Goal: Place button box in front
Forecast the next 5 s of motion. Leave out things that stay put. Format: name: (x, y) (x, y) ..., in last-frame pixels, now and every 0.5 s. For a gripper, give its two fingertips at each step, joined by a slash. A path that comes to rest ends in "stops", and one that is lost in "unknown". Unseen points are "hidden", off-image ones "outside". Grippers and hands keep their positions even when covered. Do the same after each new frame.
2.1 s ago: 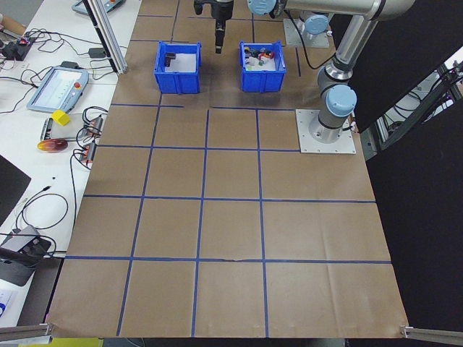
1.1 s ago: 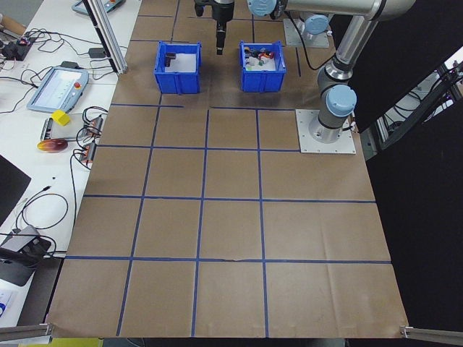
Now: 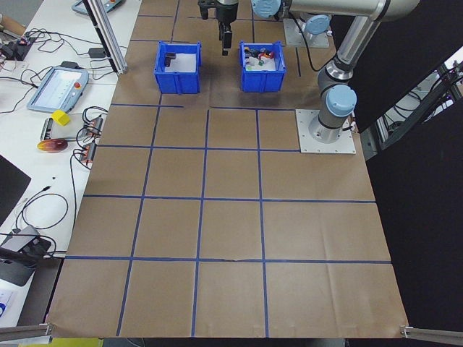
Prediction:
blue bin with colourful buttons: (262, 67) (262, 67) (262, 67) (262, 67) (262, 67) (262, 67) (261, 67) (261, 67) (257, 67) (244, 67) (232, 67)
nearly empty blue bin with white liner: (178, 67) (178, 67) (178, 67) (178, 67) (178, 67) (177, 64) (173, 54) (170, 44) (171, 34) (187, 22) (203, 10)
left gripper: outside (177, 5)/(195, 11) (179, 21)/(198, 25) (183, 39)/(202, 41) (185, 50)/(205, 51) (186, 57)/(203, 58) (186, 47)/(198, 47) (185, 36)/(193, 37) (184, 29)/(190, 30) outside outside
right gripper: (225, 56)/(226, 48) (242, 59)/(247, 54) (253, 58)/(267, 58) (259, 56)/(279, 59) (265, 55)/(286, 57) (271, 56)/(290, 57) (272, 58)/(286, 59) (272, 60)/(282, 61) (270, 61)/(276, 62) (260, 61)/(265, 62) (250, 61)/(255, 62)

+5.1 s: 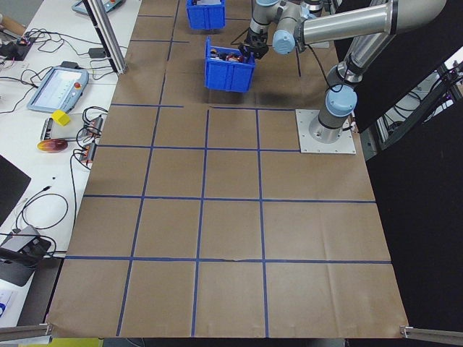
blue bin with colourful buttons: (229, 67) (213, 63) (196, 60) (179, 57) (178, 58) (178, 59) (179, 63) stops
nearly empty blue bin with white liner: (206, 8) (209, 6) (211, 4) (214, 2) (215, 4) (216, 6) (218, 7) (223, 10) (228, 14) (233, 20) (237, 30)
left gripper: outside outside outside outside outside outside outside outside outside (250, 12)/(254, 12) (254, 23)/(259, 23)
right gripper: (247, 61)/(252, 61) (229, 59)/(234, 60) (211, 57)/(216, 58) (192, 55)/(197, 56) (190, 57)/(196, 57) (190, 59)/(195, 59) (190, 61)/(198, 62) (203, 58)/(209, 56) (217, 54)/(220, 49) (229, 50)/(230, 43) (234, 47)/(235, 41)

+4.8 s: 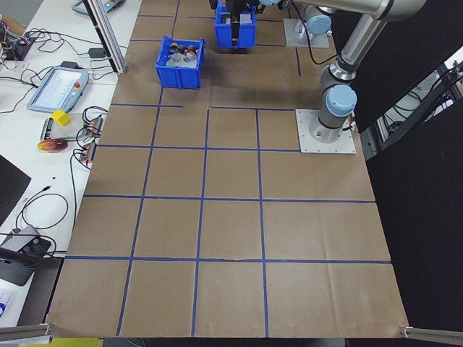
nearly empty blue bin with white liner: (235, 25) (240, 40) (243, 46) (245, 51) (246, 55) (247, 57) stops
left gripper: (252, 17)/(257, 17) (258, 32)/(262, 32) (260, 39)/(264, 39) (261, 44)/(266, 44) (259, 44)/(266, 45) (252, 37)/(264, 39) (245, 29)/(263, 32) outside outside outside outside
right gripper: (234, 46)/(235, 40) (234, 50)/(235, 43) (232, 51)/(234, 45) (231, 53)/(233, 46) stops

